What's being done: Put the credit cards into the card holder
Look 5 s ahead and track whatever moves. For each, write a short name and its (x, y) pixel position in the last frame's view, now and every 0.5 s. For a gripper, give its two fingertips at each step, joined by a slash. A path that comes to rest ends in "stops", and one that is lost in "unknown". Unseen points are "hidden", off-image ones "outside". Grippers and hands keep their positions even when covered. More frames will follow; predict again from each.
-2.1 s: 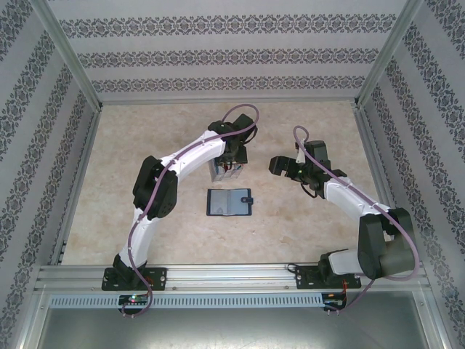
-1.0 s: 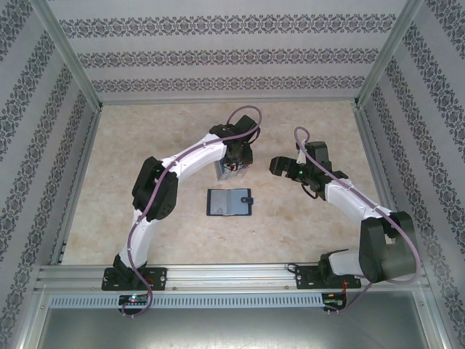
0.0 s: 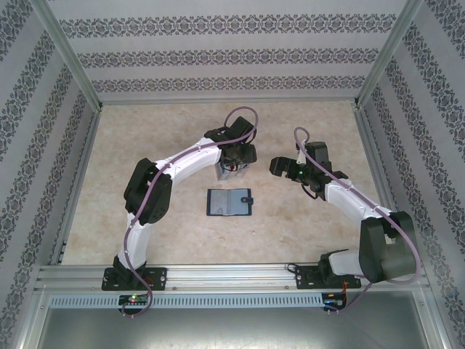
clear card stand with cards: (232, 163) (233, 163) (234, 163) (236, 162) (237, 162) (237, 162) (238, 162) (238, 162) (235, 162) (225, 164) (217, 166)
blue credit card: (223, 164) (224, 165) (226, 165) (227, 165) (228, 165) (228, 165) (229, 165) (229, 165) (226, 165) (215, 165) (207, 166)
robot's left gripper: (236, 160)/(251, 158) (228, 165)/(247, 161) (235, 164)/(253, 161) (236, 163)/(252, 160) (237, 163)/(246, 162) (235, 160)/(246, 158) (227, 160)/(241, 157) (227, 162)/(241, 159) (214, 164)/(229, 160) (201, 162)/(216, 157) (204, 166)/(219, 162)
robot's right gripper: (274, 165)/(294, 170) (273, 165)/(294, 171) (274, 165)/(294, 171) (273, 166)/(294, 171) (273, 167)/(294, 172) (273, 168)/(294, 173) (272, 169)/(293, 173) (265, 156)/(282, 159) (238, 156)/(248, 160) (222, 167)/(232, 170) (250, 157)/(261, 162)

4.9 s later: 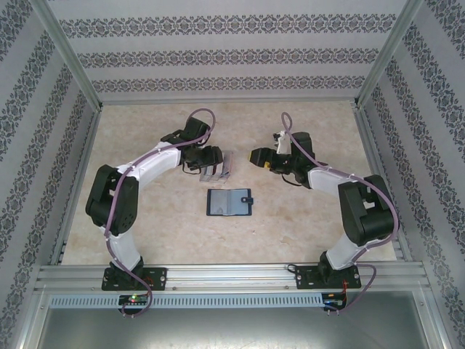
clear card stand with cards: (217, 166) (220, 165) (225, 167) (226, 166) (228, 165) (229, 165) (229, 165) (231, 165) (233, 164) (235, 164) (237, 164)
blue credit card: (207, 166) (211, 166) (216, 168) (217, 167) (219, 167) (219, 167) (219, 167) (222, 167) (224, 167) (226, 165) (227, 163)
robot's left gripper: (204, 164)/(219, 160) (211, 169)/(225, 166) (217, 166)/(226, 163) (219, 167)/(221, 166) (220, 166)/(220, 166) (219, 168)/(219, 168) (212, 169)/(223, 166) (217, 169)/(228, 166) (223, 169)/(232, 166) (228, 167)/(232, 166) (231, 166)/(231, 166)

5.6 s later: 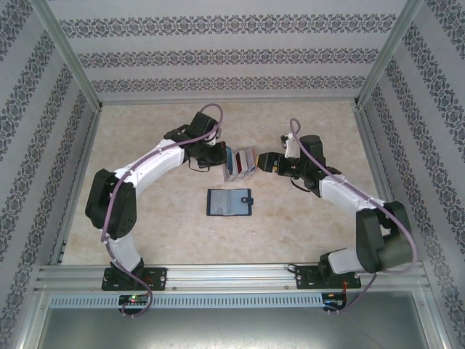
blue credit card: (229, 160) (231, 161) (235, 165) (238, 175) (238, 196) (237, 203) (236, 201) (235, 200) stops
robot's left gripper: (225, 161)/(226, 161) (225, 161)/(225, 161) (229, 171)/(229, 171) (223, 171)/(232, 171) (207, 199)/(217, 198) (204, 208)/(211, 207) (205, 208)/(207, 208) stops
robot's right gripper: (256, 160)/(268, 163) (246, 170)/(256, 170) (240, 167)/(244, 168) (240, 174)/(240, 174) (239, 202)/(239, 202) (239, 205)/(240, 205) (238, 202)/(239, 202) (237, 201)/(237, 201) stops

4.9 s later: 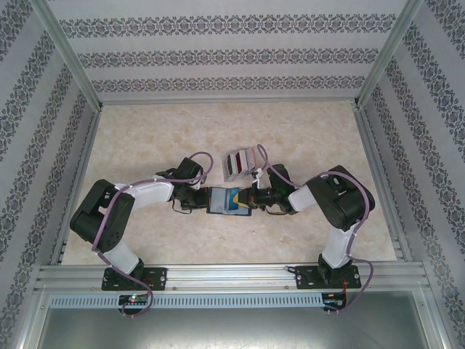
blue credit card: (232, 199) (230, 199) (228, 201) (228, 201) (225, 199) (224, 200) (223, 200) (222, 199) (224, 199) (228, 200) (228, 200)
robot's right gripper: (234, 201)/(234, 201) (231, 201)/(231, 201) (228, 200)/(230, 203) (231, 201)/(233, 202) (226, 199)/(226, 199) (227, 198)/(230, 200) (229, 200)/(230, 200) (225, 200)/(227, 201) (243, 201)/(253, 203) (241, 199)/(251, 200) (253, 192)/(265, 192)

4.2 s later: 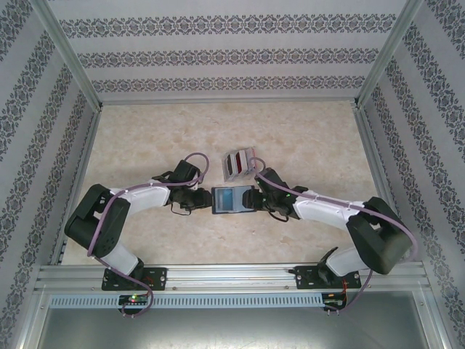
navy card holder wallet: (234, 199) (235, 199) (233, 199) (228, 199) (219, 199) (216, 199) (212, 198) (208, 201) (205, 209) stops
robot's left gripper: (203, 205)/(210, 204) (204, 205)/(213, 202) (210, 205)/(218, 202) (210, 203)/(218, 200) (207, 196)/(216, 193) (207, 197)/(213, 195) (205, 197)/(211, 196) (199, 197)/(209, 194) (204, 192)/(207, 191) (201, 195)/(201, 195) (193, 195)/(195, 195)
robot's right gripper: (246, 200)/(258, 201) (240, 200)/(252, 200) (252, 199)/(261, 199) (234, 204)/(241, 204) (220, 207)/(228, 207) (224, 203)/(231, 200) (221, 198)/(226, 193) (220, 201)/(220, 200) (217, 206)/(218, 206) (220, 201)/(225, 201) (217, 202)/(225, 201)

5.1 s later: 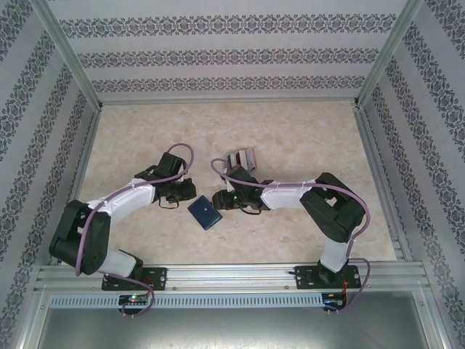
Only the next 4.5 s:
robot's left gripper: (191, 194)/(194, 194) (196, 213)/(196, 213) (196, 214)/(197, 214) (198, 211)/(198, 211) (193, 206)/(202, 203) (187, 204)/(197, 200) (187, 203)/(195, 200) stops
robot's right gripper: (215, 203)/(223, 202) (210, 205)/(217, 204) (209, 206)/(212, 205) (217, 203)/(217, 203) (217, 207)/(217, 207) (206, 200)/(206, 200) (214, 203)/(217, 204) (212, 201)/(220, 201) (206, 210)/(215, 208) (210, 210)/(211, 210)

